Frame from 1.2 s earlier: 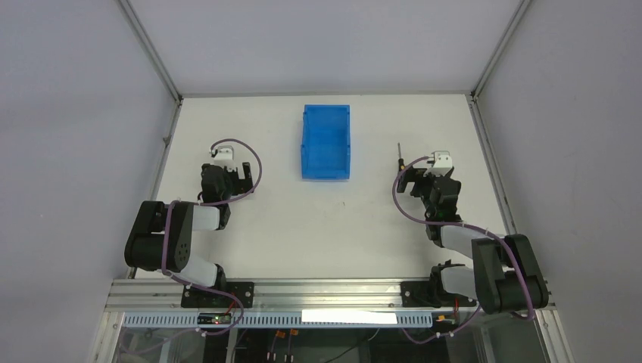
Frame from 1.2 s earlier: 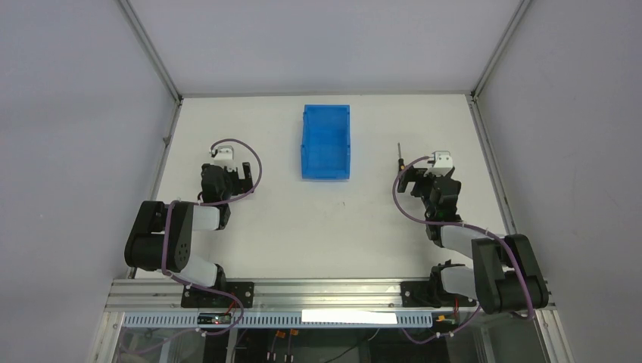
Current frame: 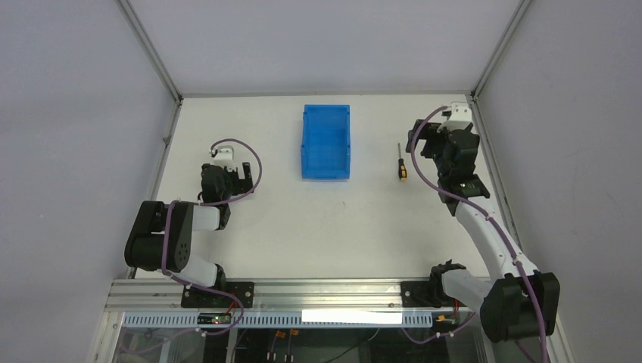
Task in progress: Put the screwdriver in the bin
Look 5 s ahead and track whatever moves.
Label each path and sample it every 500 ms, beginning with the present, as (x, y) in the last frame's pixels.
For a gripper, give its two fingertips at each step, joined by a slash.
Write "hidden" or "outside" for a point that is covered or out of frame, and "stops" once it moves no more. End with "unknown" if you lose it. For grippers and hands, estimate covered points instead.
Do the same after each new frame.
black and yellow screwdriver: (401, 163) (401, 163) (401, 163) (401, 163) (401, 163) (401, 163) (403, 163) (405, 161) (412, 139) (422, 112) (409, 106)
right gripper: (409, 151)/(436, 156) (428, 128)/(464, 134) (441, 115)/(480, 122) (424, 123)/(460, 127) (409, 136)/(439, 138) (398, 155)/(422, 157) (396, 168)/(413, 169) (401, 170)/(411, 170) (409, 152)/(417, 152) (419, 130)/(428, 130) (405, 126)/(415, 126)

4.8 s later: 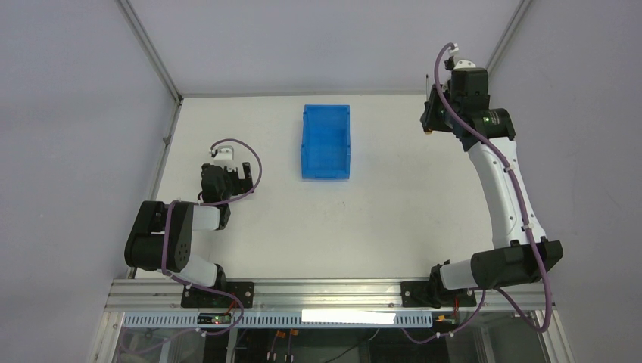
black and yellow screwdriver: (427, 106) (387, 106) (339, 107) (329, 114) (328, 141) (326, 149) stops
right gripper: (423, 126)/(433, 126) (383, 126)/(393, 126) (336, 125)/(346, 125) (326, 131)/(335, 131) (325, 153)/(334, 153) (322, 159)/(332, 159) (317, 156)/(336, 156) (313, 135)/(338, 135) (310, 122)/(341, 122) (331, 117)/(364, 116) (382, 110)/(416, 113)

